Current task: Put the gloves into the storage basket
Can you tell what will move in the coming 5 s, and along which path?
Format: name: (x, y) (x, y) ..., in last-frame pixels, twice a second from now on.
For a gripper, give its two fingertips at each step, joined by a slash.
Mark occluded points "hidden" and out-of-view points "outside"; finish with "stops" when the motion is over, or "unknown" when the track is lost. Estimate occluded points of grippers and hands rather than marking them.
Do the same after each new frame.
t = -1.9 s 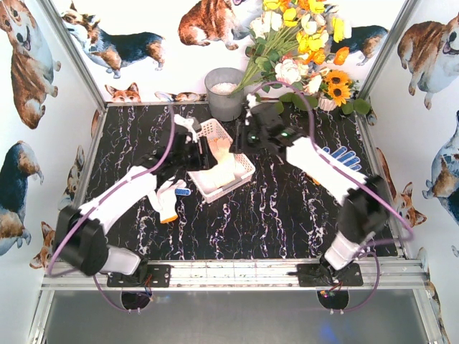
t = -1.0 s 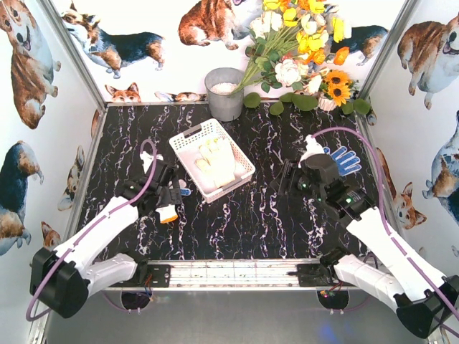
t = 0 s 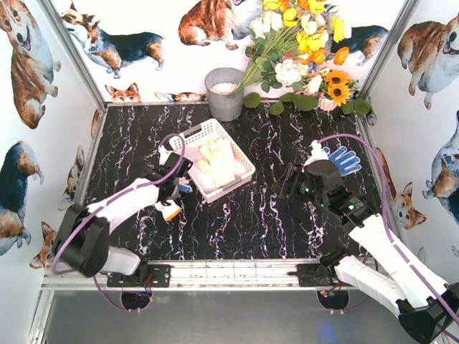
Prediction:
white work glove with orange cuff: (168, 196) (191, 207) (220, 215) (237, 233) (244, 244) (247, 244) (247, 244) (246, 243) (243, 239) (240, 235) (240, 234)
left gripper: (171, 199)/(175, 198) (192, 207)/(195, 205) (217, 214)/(221, 212) (235, 235)/(239, 231) (236, 247)/(240, 243) (234, 247)/(239, 244) (234, 253)/(239, 251) (233, 254)/(238, 252) (234, 249)/(239, 247) (239, 235)/(251, 230) (189, 199)/(202, 189)
right gripper: (272, 188)/(287, 199) (268, 194)/(283, 205) (267, 197)/(282, 207) (267, 197)/(282, 207) (267, 204)/(281, 213) (263, 225)/(277, 231) (260, 235)/(271, 238) (258, 230)/(268, 233) (253, 219)/(262, 221) (251, 207)/(263, 212) (276, 194)/(291, 200)

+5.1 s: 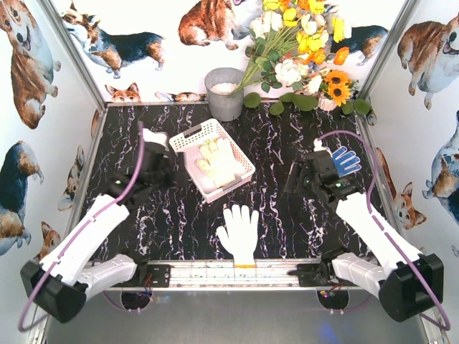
blue dotted work glove with orange cuff: (334, 164) (334, 164) (334, 164) (332, 165) (319, 172) (303, 182) (287, 191) (255, 209) (247, 223) stops
left gripper: (175, 189)/(189, 178) (141, 188)/(160, 181) (139, 189)/(158, 183) (139, 189)/(157, 183) (144, 192)/(162, 184) (151, 196)/(169, 187) (158, 200)/(175, 189) (179, 214)/(194, 202) (201, 229)/(216, 219) (218, 238)/(231, 234) (226, 237)/(238, 234)
right gripper: (283, 191)/(298, 197) (300, 182)/(317, 191) (308, 175)/(325, 185) (314, 174)/(321, 179) (305, 181)/(310, 185) (292, 190)/(297, 194) (280, 200)/(284, 203) (256, 218)/(260, 221) (244, 228)/(250, 231) (254, 224)/(268, 228) (259, 226)/(273, 226)

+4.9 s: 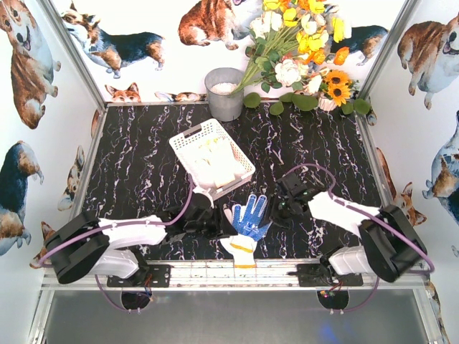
blue dotted work glove with orange cuff: (247, 224) (247, 224) (247, 224) (243, 221) (238, 221) (238, 227) (239, 233) stops
left gripper: (225, 237)/(238, 234) (229, 237)/(240, 234) (233, 235)/(240, 233) (232, 233)/(237, 230) (228, 235)/(233, 233) (229, 244)/(233, 242) (229, 252)/(234, 250) (227, 254)/(235, 252) (223, 254)/(235, 251) (219, 249)/(232, 244) (221, 247)/(233, 242)
right gripper: (259, 226)/(273, 226) (256, 226)/(269, 226) (258, 225)/(266, 225) (251, 220)/(256, 222) (242, 219)/(246, 222) (243, 224)/(247, 226) (245, 229)/(249, 231) (247, 234)/(252, 235) (246, 231)/(256, 230) (248, 226)/(260, 227) (250, 227)/(261, 227)

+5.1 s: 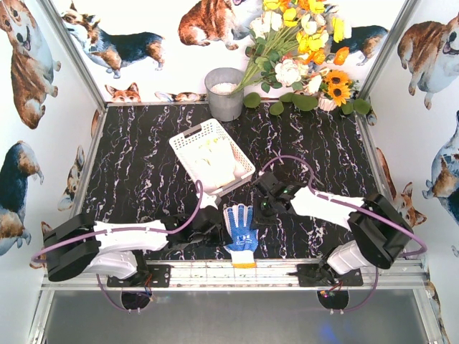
left gripper: (222, 247)/(233, 242) (220, 242)/(231, 237) (218, 237)/(229, 233) (216, 236)/(227, 232) (216, 237)/(226, 232) (217, 236)/(227, 231) (220, 233)/(232, 228) (232, 236)/(243, 232) (238, 244)/(249, 241) stops
right gripper: (250, 228)/(261, 227) (252, 223)/(263, 223) (254, 219)/(264, 219) (254, 218)/(264, 218) (254, 218)/(263, 217) (251, 216)/(262, 216) (251, 220)/(264, 222) (255, 240)/(270, 243) (253, 257)/(267, 261) (249, 262)/(259, 266) (248, 264)/(256, 267)

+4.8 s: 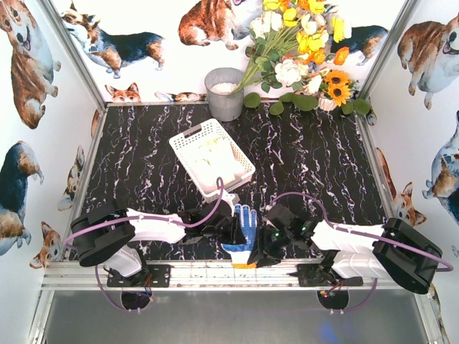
left gripper: (237, 244)/(247, 242) (236, 244)/(246, 242) (231, 251)/(241, 242) (225, 259)/(236, 242) (232, 272)/(249, 253) (236, 279)/(254, 261) (237, 273)/(252, 256) (244, 264)/(249, 257) (243, 264)/(248, 258) (242, 264)/(246, 259) (239, 265)/(243, 260)
right gripper: (247, 263)/(257, 267) (250, 264)/(255, 267) (248, 260)/(254, 262) (247, 255)/(252, 257) (245, 248)/(250, 250) (248, 244)/(256, 247) (248, 244)/(257, 247) (248, 244)/(257, 247) (248, 230)/(262, 239) (247, 224)/(264, 236) (246, 225)/(262, 238)

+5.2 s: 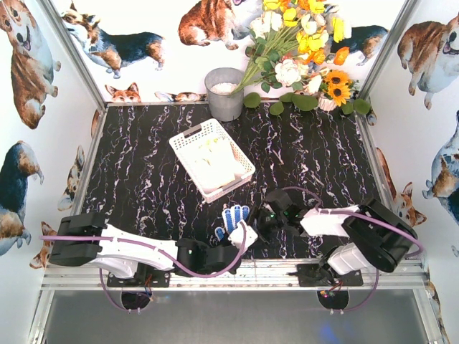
white work glove with orange cuff: (237, 232) (236, 234) (237, 229) (236, 187) hidden hidden hidden hidden hidden hidden hidden
blue dotted work glove with orange cuff: (237, 232) (236, 234) (237, 228) (237, 186) (227, 166) (217, 146) (218, 147) (219, 150) (218, 157) stops
left gripper: (237, 265)/(242, 260) (235, 265)/(240, 259) (235, 257)/(240, 252) (232, 207)/(235, 202) (229, 185)/(233, 180) (226, 164)/(230, 160) (228, 166)/(232, 162) (228, 172)/(233, 167) (225, 181)/(234, 173) (224, 189)/(241, 174) (226, 193)/(247, 173)
right gripper: (245, 225)/(261, 239) (245, 224)/(253, 232) (245, 219)/(250, 224) (240, 180)/(245, 184) (227, 158)/(232, 162) (214, 137)/(218, 140) (214, 137)/(218, 140) (215, 141)/(219, 144) (216, 147)/(221, 150) (215, 148)/(223, 153) (214, 147)/(224, 153)

